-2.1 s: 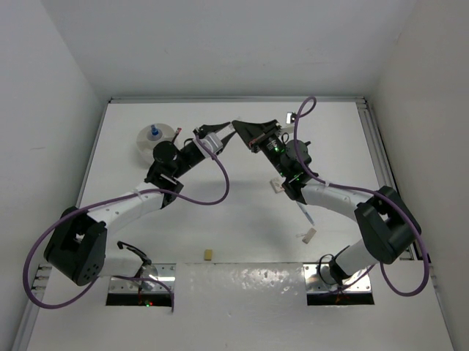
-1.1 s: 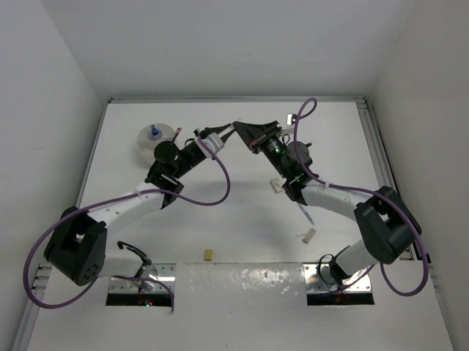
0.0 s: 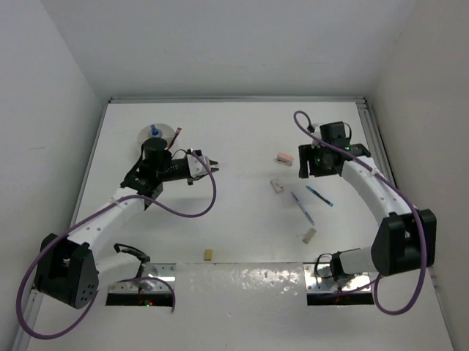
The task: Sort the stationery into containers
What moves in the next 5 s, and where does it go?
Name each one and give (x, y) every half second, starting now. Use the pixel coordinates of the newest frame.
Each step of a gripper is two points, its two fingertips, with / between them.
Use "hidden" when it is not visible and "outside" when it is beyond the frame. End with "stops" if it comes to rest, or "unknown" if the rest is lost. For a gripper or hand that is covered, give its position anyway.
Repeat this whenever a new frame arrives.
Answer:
dark blue pen: (320, 196) (320, 196) (320, 196) (320, 196) (320, 196) (319, 195) (309, 188) (262, 194) (247, 192) (244, 192) (242, 192)
clear pen cap: (221, 166) (218, 177) (218, 178) (218, 179) (218, 179) (218, 176) (217, 175) (215, 174) (216, 180) stops
robot's left gripper: (218, 164)/(218, 168) (215, 176)/(215, 180) (215, 178)/(215, 182) (214, 179)/(214, 183) (214, 178)/(214, 182) (214, 174)/(214, 178) (214, 171)/(213, 175) (210, 174)/(209, 178) (211, 179)/(210, 183) stops
robot's right gripper: (301, 175)/(317, 173) (299, 205)/(306, 201) (299, 201)/(311, 196) (319, 183)/(334, 177) (321, 197)/(332, 188) (320, 200)/(322, 199) (311, 180)/(312, 180) (263, 199)/(263, 198) (249, 196)/(249, 195) stops

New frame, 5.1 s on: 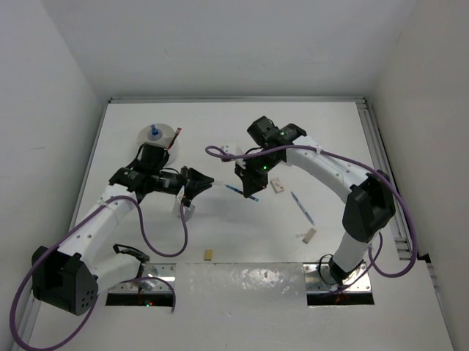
clear pen cap: (218, 182) (219, 182) (220, 183) (221, 189) (221, 194) (220, 191) (220, 189) stops
robot's left gripper: (213, 182)/(212, 185) (214, 181)/(213, 184) (215, 180)/(214, 183) (216, 190)/(214, 193) (216, 191)/(214, 195) (217, 186)/(216, 190) (217, 186)/(216, 190) (218, 186)/(216, 190) stops

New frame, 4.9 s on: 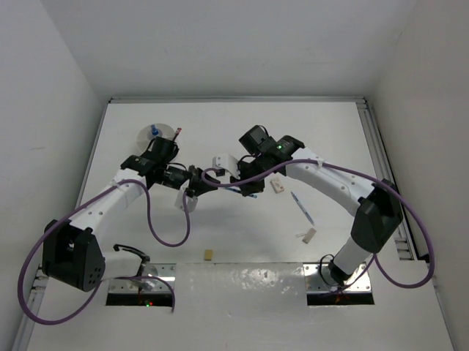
dark blue pen: (240, 192) (240, 195) (239, 195) (238, 195) (232, 196) (228, 197) (226, 196) (227, 190) (229, 187) hidden hidden
clear pen cap: (222, 186) (223, 190) (224, 190) (224, 190) (228, 195) (228, 197) (226, 196) (226, 190) (227, 187) hidden hidden
robot's left gripper: (221, 185)/(219, 189) (222, 189)/(220, 192) (222, 190)/(220, 193) (222, 189)/(221, 192) (228, 195)/(226, 199) (226, 197)/(224, 201) (223, 196)/(221, 199) (223, 191)/(221, 194) (224, 187)/(222, 190) (224, 185)/(222, 188) (223, 181)/(222, 185)
robot's right gripper: (242, 193)/(242, 192) (242, 197)/(242, 196) (242, 197)/(242, 196) (241, 196)/(241, 195) (217, 181)/(217, 180) (216, 171)/(216, 169) (248, 187)/(253, 164) (234, 195)/(238, 171) (227, 192)/(228, 178) (224, 188)/(225, 181) (225, 189)/(225, 187)

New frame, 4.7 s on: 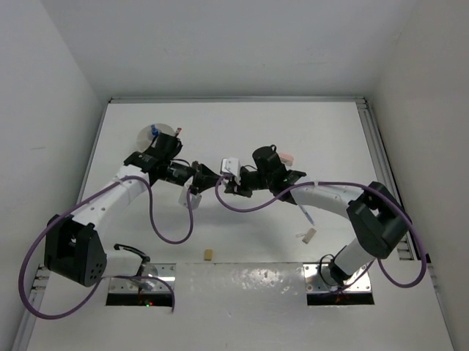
dark blue pen: hidden hidden hidden hidden hidden (233, 174) (233, 163) (234, 156) (233, 154) (232, 152) (225, 149)
clear pen cap: hidden hidden hidden hidden hidden (224, 162) (226, 157) (229, 147) (229, 145) (229, 142) (222, 137)
robot's left gripper: (224, 182)/(222, 185) (224, 181)/(223, 185) (223, 191)/(222, 194) (223, 191)/(222, 194) (229, 182)/(217, 207) (230, 167)/(220, 196) (229, 147)/(226, 180) (228, 144)/(230, 158) (229, 135)/(232, 148) (236, 141)/(237, 146) (232, 140)/(234, 143)
robot's right gripper: (225, 188)/(225, 187) (227, 188)/(227, 186) (227, 193)/(227, 191) (227, 193)/(227, 191) (222, 183)/(222, 181) (228, 173)/(229, 171) (226, 167)/(227, 165) (227, 155)/(228, 153) (225, 152)/(226, 150) (224, 152)/(224, 150) (220, 160)/(227, 142)

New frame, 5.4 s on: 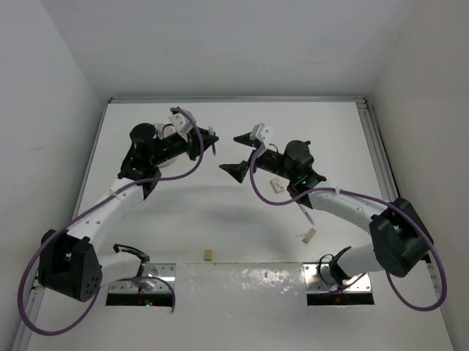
dark blue pen: (213, 143) (177, 143) hidden hidden hidden hidden (169, 137) (171, 136) hidden hidden hidden
robot's left gripper: (214, 132)/(217, 135) (178, 128)/(181, 131) (173, 128)/(176, 131) (170, 132)/(173, 134) (166, 130)/(176, 138) (164, 116)/(180, 129) (173, 121)/(189, 133) (171, 127)/(188, 138) (180, 130)/(196, 141) (182, 132)/(198, 143) (184, 135)/(200, 146)
robot's right gripper: (220, 164)/(233, 139) (230, 163)/(245, 140) (236, 164)/(252, 141) (238, 163)/(254, 141) (238, 164)/(254, 142) (247, 161)/(266, 142) (291, 183)/(310, 176) (294, 209)/(308, 212) (295, 216)/(301, 226) (296, 222)/(301, 231) (291, 218)/(298, 221)

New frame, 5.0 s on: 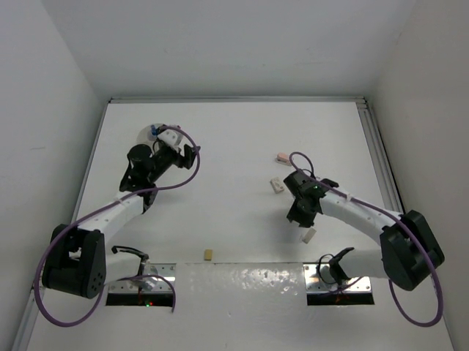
robot's right gripper: (293, 221)/(300, 224) (296, 237)/(302, 239) (295, 227)/(302, 228) (301, 232)/(309, 234) (306, 236)/(310, 237) (306, 238)/(311, 239) (306, 238)/(311, 238) (306, 238)/(310, 239) (303, 234)/(308, 234) (306, 241)/(311, 241) (299, 231)/(300, 230)

